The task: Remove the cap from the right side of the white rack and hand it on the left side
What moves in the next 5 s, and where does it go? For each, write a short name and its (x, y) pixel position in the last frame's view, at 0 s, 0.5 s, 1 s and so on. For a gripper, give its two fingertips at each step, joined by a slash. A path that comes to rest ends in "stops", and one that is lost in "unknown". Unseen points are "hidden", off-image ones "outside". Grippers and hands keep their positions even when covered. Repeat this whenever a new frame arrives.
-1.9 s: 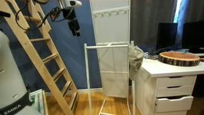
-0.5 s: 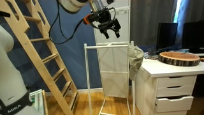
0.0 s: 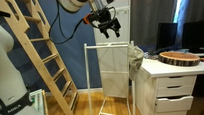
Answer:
khaki baseball cap: (135, 61) (135, 61) (135, 61) (135, 61) (134, 61) (133, 59) (135, 55) (139, 45) (140, 33) (128, 25) (107, 24)
gripper: (118, 37)/(109, 38) (122, 41)/(112, 43) (131, 44)/(120, 46) (135, 48)/(125, 50) (136, 50)/(131, 51) (135, 49)/(135, 50) (137, 41)/(137, 42) (142, 31)/(141, 31) (143, 20)/(142, 20) (133, 1)/(132, 1) (108, 1)/(108, 1)

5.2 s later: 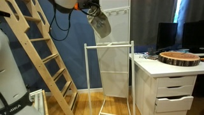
khaki baseball cap: (99, 23) (81, 33) (80, 38) (80, 43) (83, 49) (87, 52) (87, 54) (87, 53) (88, 54) (89, 54) (90, 56)
gripper: (99, 7)/(98, 8) (82, 22)/(81, 22) (81, 24)/(81, 24) (81, 32)/(81, 32) (86, 38)/(86, 38) (89, 41)/(88, 41) (86, 45)/(86, 45) (89, 43)/(89, 43) (86, 44)/(86, 44) (89, 43)/(89, 43) (89, 45)/(89, 45)

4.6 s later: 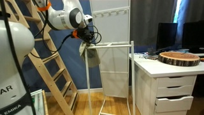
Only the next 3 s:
khaki baseball cap: (89, 54) (91, 56) (90, 60) (88, 61) (86, 62) stops
gripper: (90, 43)/(90, 43) (89, 45)/(89, 45) (92, 45)/(90, 45) (98, 40)/(91, 43) (99, 33)/(90, 35) (84, 25)/(75, 25) (74, 22)/(65, 21)

